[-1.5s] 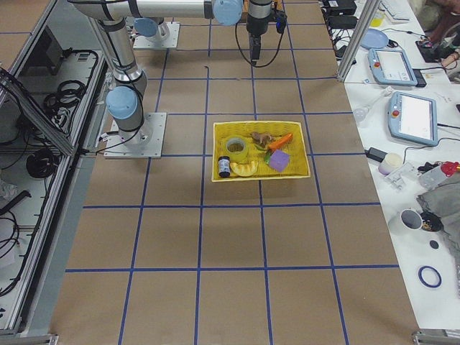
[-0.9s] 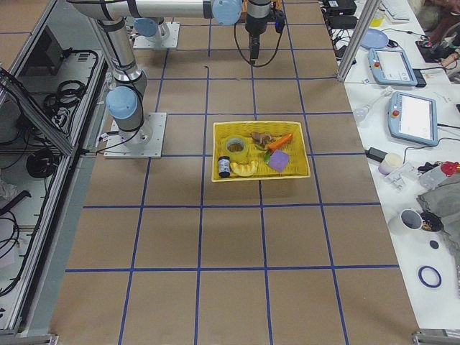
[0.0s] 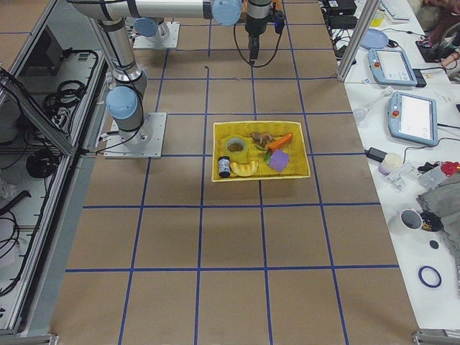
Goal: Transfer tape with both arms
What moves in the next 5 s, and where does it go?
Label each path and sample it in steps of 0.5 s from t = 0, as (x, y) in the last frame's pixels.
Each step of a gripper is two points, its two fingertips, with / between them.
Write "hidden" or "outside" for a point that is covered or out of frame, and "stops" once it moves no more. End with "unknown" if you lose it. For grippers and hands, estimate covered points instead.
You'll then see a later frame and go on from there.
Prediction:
yellow tape roll: (236, 147) (236, 147) (236, 147) (236, 147) (236, 147) (236, 147) (236, 147) (236, 147) (241, 129) (248, 105) (246, 76)
right gripper: (253, 65)/(253, 59) (254, 69)/(254, 63) (254, 73)/(254, 68) (251, 90)/(251, 84) (243, 127)/(242, 121) (239, 141)/(237, 137) (236, 142)/(235, 139) (235, 142)/(234, 140) (242, 124)/(242, 122) (251, 99)/(251, 97) (250, 71)/(250, 69)

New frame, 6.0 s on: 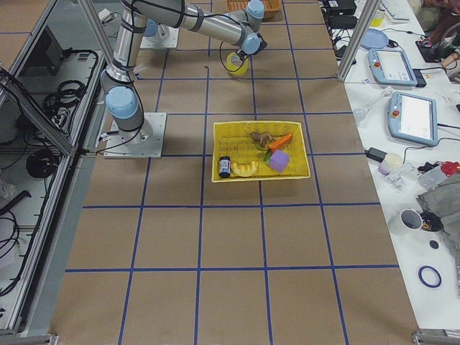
right gripper: (243, 60)/(242, 58) (248, 66)/(247, 62) (252, 71)/(252, 67) (256, 76)/(256, 70) (255, 76)/(255, 70) stops

